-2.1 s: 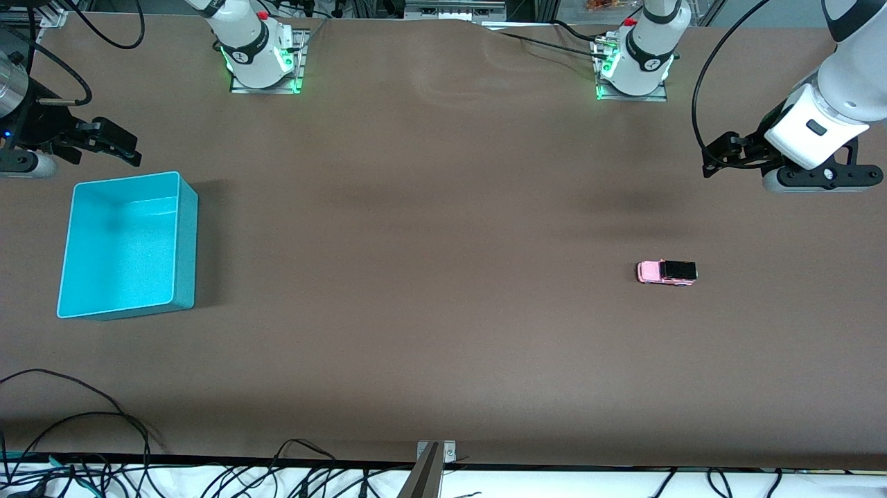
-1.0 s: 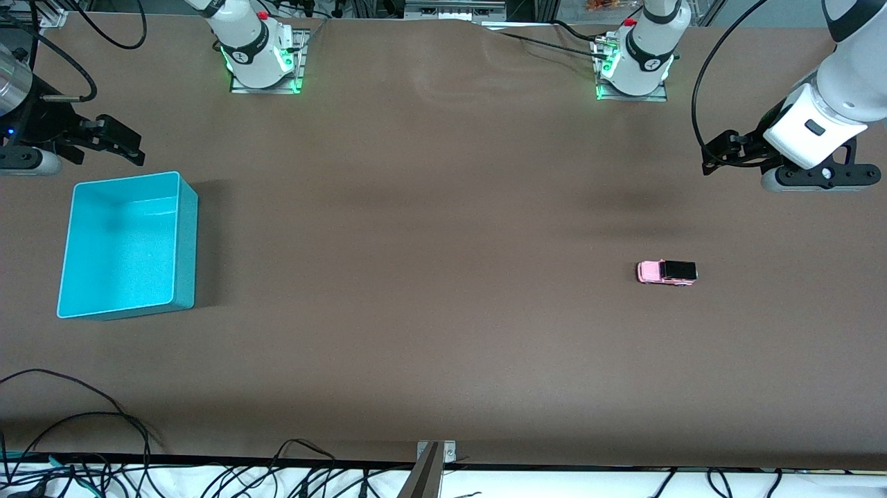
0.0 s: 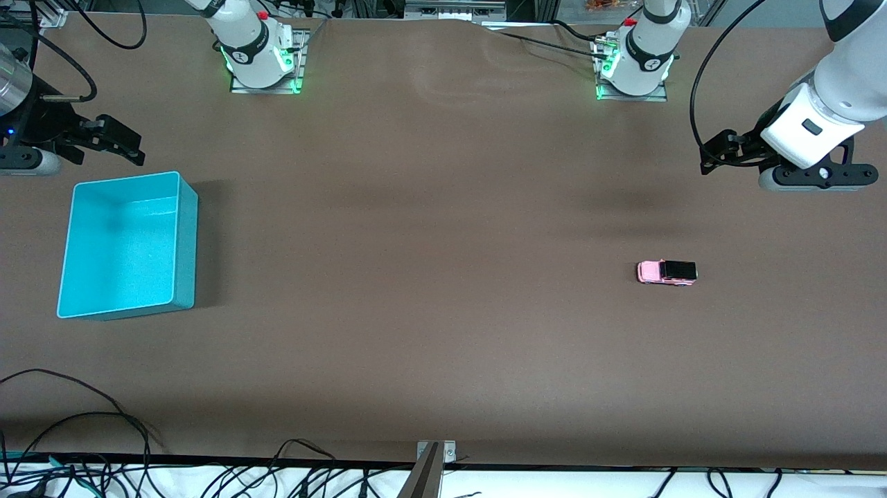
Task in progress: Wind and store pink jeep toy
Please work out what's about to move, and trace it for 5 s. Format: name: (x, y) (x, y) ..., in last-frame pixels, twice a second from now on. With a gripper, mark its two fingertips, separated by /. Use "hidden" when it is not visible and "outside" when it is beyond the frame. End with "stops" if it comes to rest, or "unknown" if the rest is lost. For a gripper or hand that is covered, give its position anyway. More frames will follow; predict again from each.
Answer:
robot's left gripper: (705, 168)/(758, 168) (705, 168)/(758, 168) (706, 166)/(759, 167) (703, 158)/(755, 160) (688, 154)/(740, 158) (689, 156)/(737, 177) (709, 173)/(745, 206) (708, 214)/(730, 252) (696, 238)/(705, 276) (680, 249)/(684, 284) (678, 253)/(682, 288)

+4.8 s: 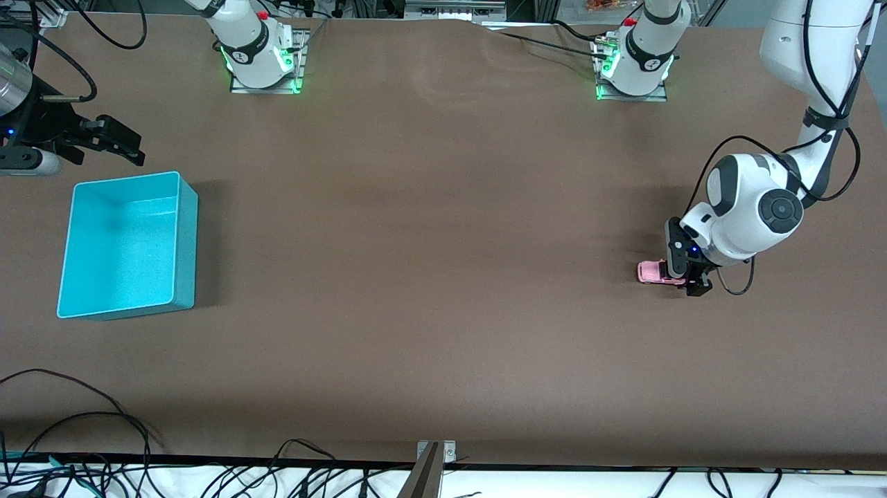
pink toy jeep: (667, 273) (667, 273) (667, 273) (673, 273) (699, 271) (728, 268) (752, 265) (776, 262) (762, 261) (740, 260) (717, 259)
robot's left gripper: (679, 251)/(683, 286) (671, 254)/(674, 286) (669, 262)/(671, 280) (671, 262)/(674, 280) (699, 261)/(702, 279) (739, 258)/(742, 276) (764, 256)/(768, 274) (782, 253)/(787, 271) (783, 252)/(787, 270) (779, 243)/(783, 274) (807, 235)/(812, 273)

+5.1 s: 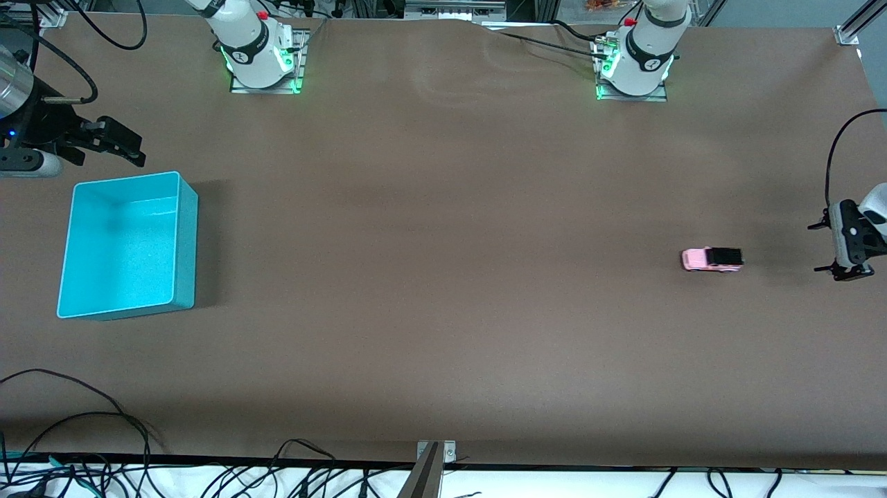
pink toy jeep: (712, 259) (607, 256) (462, 250) (382, 244) (303, 238) (223, 232) stops
robot's left gripper: (812, 230)/(818, 268) (813, 215)/(825, 258) (822, 195)/(850, 238) (820, 172)/(855, 214) (807, 149)/(851, 185) (792, 166)/(844, 186) (722, 148)/(778, 162) (713, 151)/(768, 164) (717, 149)/(774, 161) (725, 142)/(782, 151) (731, 144)/(787, 152)
robot's right gripper: (84, 160)/(140, 161) (85, 161)/(140, 161) (85, 161)/(141, 162) (85, 162)/(141, 162) (85, 162)/(141, 162) (85, 162)/(141, 162) (85, 162)/(140, 162) (89, 161)/(144, 164) (97, 170)/(150, 174) (121, 195)/(170, 199) (157, 217)/(200, 221)

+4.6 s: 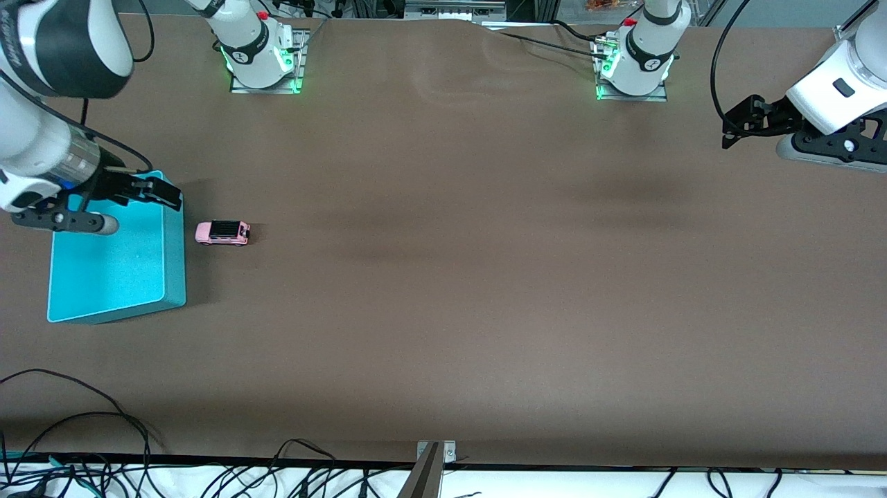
pink toy jeep: (223, 232) (223, 232) (223, 232) (223, 232) (223, 232) (223, 232) (223, 232) (224, 237) (212, 243) (179, 226) (155, 219)
robot's left gripper: (727, 143)/(784, 152) (731, 144)/(787, 152) (721, 154)/(776, 164) (719, 155)/(774, 164) (719, 155)/(775, 165) (717, 165)/(771, 175) stops
robot's right gripper: (129, 202)/(177, 206) (164, 219)/(205, 223) (188, 227)/(225, 231) (198, 210)/(225, 232) (206, 213)/(213, 244) (213, 218)/(216, 249) (218, 221)/(220, 250) (219, 229)/(221, 247) (206, 234)/(207, 252) (175, 220)/(187, 237) (115, 203)/(135, 211)

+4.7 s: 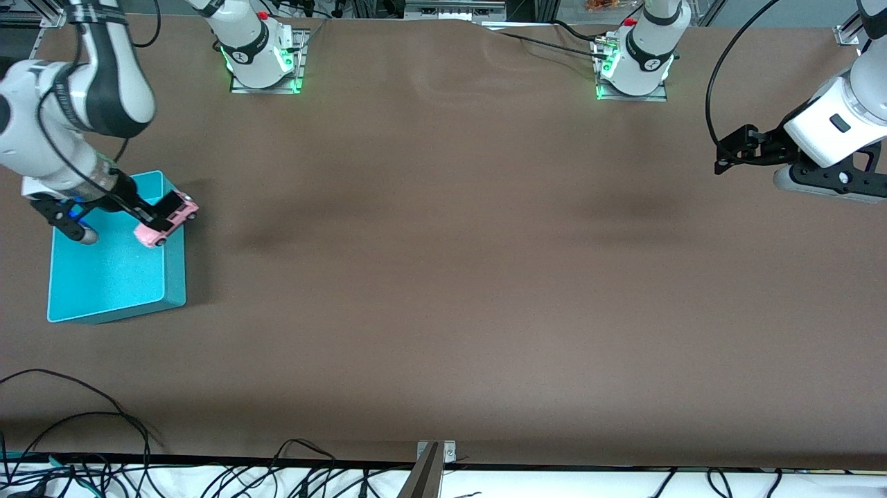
pink toy jeep: (166, 219) (147, 220) (128, 222) (114, 225) (123, 232) stops
robot's right gripper: (150, 213)/(167, 227) (110, 200)/(132, 206) (110, 208)/(132, 213) (97, 224)/(119, 229) (110, 233)/(138, 241) (93, 226)/(129, 237) (65, 192)/(103, 204) (43, 167)/(87, 178) (29, 143)/(79, 153) (71, 149)/(124, 155) (75, 151)/(129, 154)

